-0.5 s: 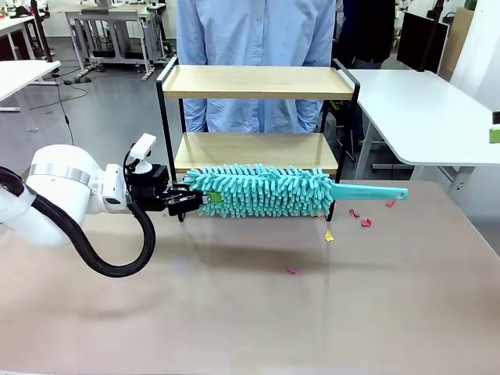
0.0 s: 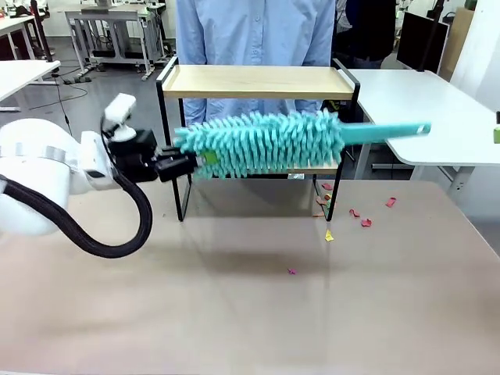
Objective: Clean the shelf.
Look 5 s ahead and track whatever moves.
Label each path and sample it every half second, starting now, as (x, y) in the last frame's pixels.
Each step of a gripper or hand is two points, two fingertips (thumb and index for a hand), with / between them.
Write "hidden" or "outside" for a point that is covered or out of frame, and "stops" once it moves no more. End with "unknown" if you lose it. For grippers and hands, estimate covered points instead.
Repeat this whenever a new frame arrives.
turquoise microfiber duster: (286, 142) (186, 96) (86, 50) (9, 25) (27, 81) (42, 121) (41, 125) (41, 126) (43, 125) (45, 123) (48, 124)
human hand: outside outside outside outside outside outside outside (93, 127)/(102, 146) (84, 114)/(97, 131) (69, 93)/(89, 106) (75, 92)/(94, 106)
robot's left gripper: (220, 152)/(221, 148) (158, 60)/(156, 57) outside outside (0, 120)/outside (19, 139)/(14, 139) (18, 142)/(13, 143) (19, 142)/(13, 142) (19, 142)/(13, 142) (18, 140)/(13, 141) (33, 143)/(8, 147)

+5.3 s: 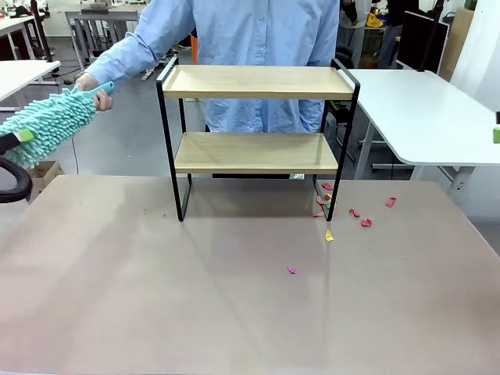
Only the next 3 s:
turquoise microfiber duster: (50, 124) (55, 126) (63, 125) (63, 123) hidden hidden hidden
human hand: (79, 91)/(97, 106) (83, 92)/(101, 107) (94, 92)/(112, 108) (98, 94)/(115, 109) outside outside outside
robot's left gripper: (27, 130)/(10, 138) outside outside outside stops

